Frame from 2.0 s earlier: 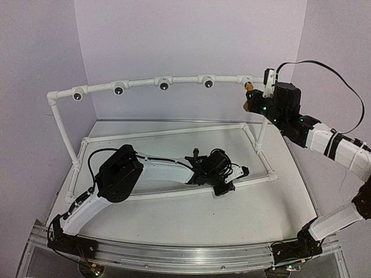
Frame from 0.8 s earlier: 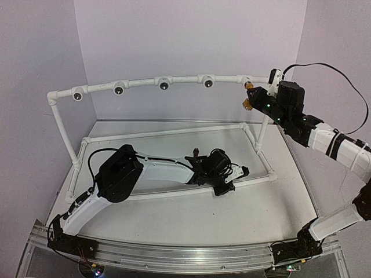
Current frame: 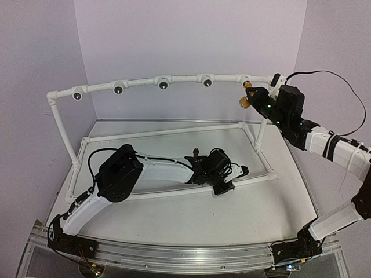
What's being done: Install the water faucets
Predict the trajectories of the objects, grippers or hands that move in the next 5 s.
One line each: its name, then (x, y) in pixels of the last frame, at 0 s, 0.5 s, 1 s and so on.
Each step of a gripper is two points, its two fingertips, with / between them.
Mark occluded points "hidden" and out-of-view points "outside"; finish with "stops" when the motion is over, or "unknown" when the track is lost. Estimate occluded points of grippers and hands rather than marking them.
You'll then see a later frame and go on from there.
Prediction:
right gripper: (246, 89)/(252, 92) (246, 88)/(251, 92) (247, 87)/(251, 93) (248, 87)/(250, 93) (249, 86)/(250, 93) (250, 86)/(248, 93) (251, 86)/(247, 94) (252, 86)/(248, 96) (258, 85)/(251, 101) (254, 85)/(251, 100) (246, 85)/(250, 92)

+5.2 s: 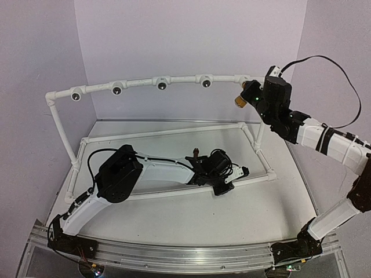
yellow faucet: (243, 95) (238, 113) (233, 132) (228, 142) (223, 144) (219, 146) (218, 153) (218, 156) (218, 154) (216, 150) (217, 150)
left gripper: (227, 192)/(225, 184) (212, 175)/(213, 165) (197, 159)/(200, 145) (193, 151)/(198, 139) (199, 151)/(201, 143) (205, 150)/(204, 147) (204, 146)/(203, 144) (204, 147)/(203, 145) (203, 151)/(202, 148) (200, 148)/(200, 145) (199, 150)/(199, 147)
right gripper: (243, 85)/(250, 90) (234, 103)/(239, 105) (225, 122)/(228, 120) (217, 132)/(218, 128) (213, 133)/(214, 130) (208, 136)/(209, 132) (205, 143)/(206, 139) (204, 144)/(205, 140) (204, 143)/(205, 139) (206, 149)/(207, 144) (206, 148)/(207, 145)

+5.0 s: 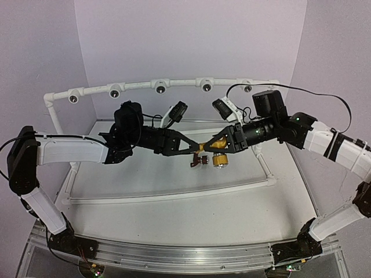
yellow faucet: (214, 151) (248, 147) (271, 139) hidden (258, 99) (255, 99) stops
left gripper: (199, 149)/(198, 146) (203, 160)/(204, 157) (220, 183)/(216, 174) (228, 194)/(223, 184) stops
right gripper: (203, 149)/(205, 145) (238, 143)/(241, 140) (264, 138)/(268, 134) (271, 133)/(276, 130) (259, 114)/(262, 109) (248, 101)/(249, 95) (249, 99)/(251, 93) (250, 97)/(253, 91) stops

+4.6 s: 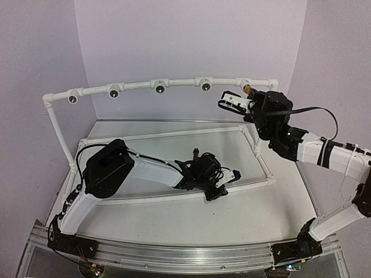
yellow faucet: (257, 96) (256, 97) (256, 97) (254, 96) hidden hidden hidden hidden (249, 98) stops

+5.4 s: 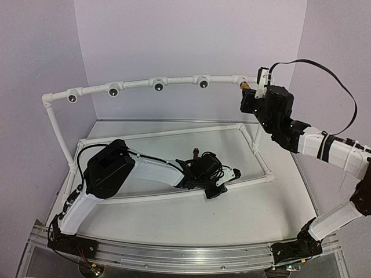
yellow faucet: (247, 97) (246, 97) (245, 96) (244, 96) (243, 96) (243, 95) (242, 94) (241, 94) stops
right gripper: (243, 90)/(250, 90) (243, 89)/(250, 90) (242, 89)/(249, 90) (242, 88)/(249, 91) (242, 87)/(249, 91) (243, 87)/(248, 92) (244, 86)/(247, 92) (246, 86)/(246, 93) (247, 86)/(245, 93) stops

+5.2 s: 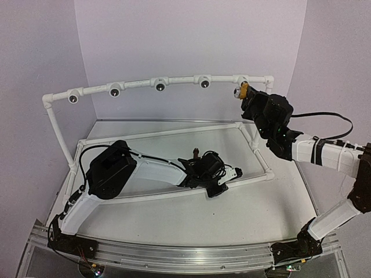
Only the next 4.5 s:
yellow faucet: (242, 91) (246, 93) (237, 112) (218, 144) (209, 159) (210, 160) (210, 160) (208, 159) (202, 152) (195, 144)
brown faucet: (198, 159) (198, 159) (193, 157) (184, 154) (180, 152) hidden (180, 152) (180, 152) hidden hidden
left gripper: (228, 189)/(224, 182) (229, 191)/(225, 184) (229, 192)/(225, 184) (230, 193)/(226, 185) (225, 194)/(221, 185) (209, 192)/(205, 181) (190, 177)/(190, 172) (185, 169)/(185, 165) (194, 163)/(191, 158) (204, 158)/(198, 151)
right gripper: (249, 86)/(245, 94) (258, 85)/(248, 104) (256, 85)/(249, 110) (252, 91)/(254, 114) (240, 115)/(248, 125) (225, 155)/(227, 147) (209, 170)/(210, 161) (203, 165)/(205, 158) (197, 155)/(201, 150) (191, 145)/(196, 141)

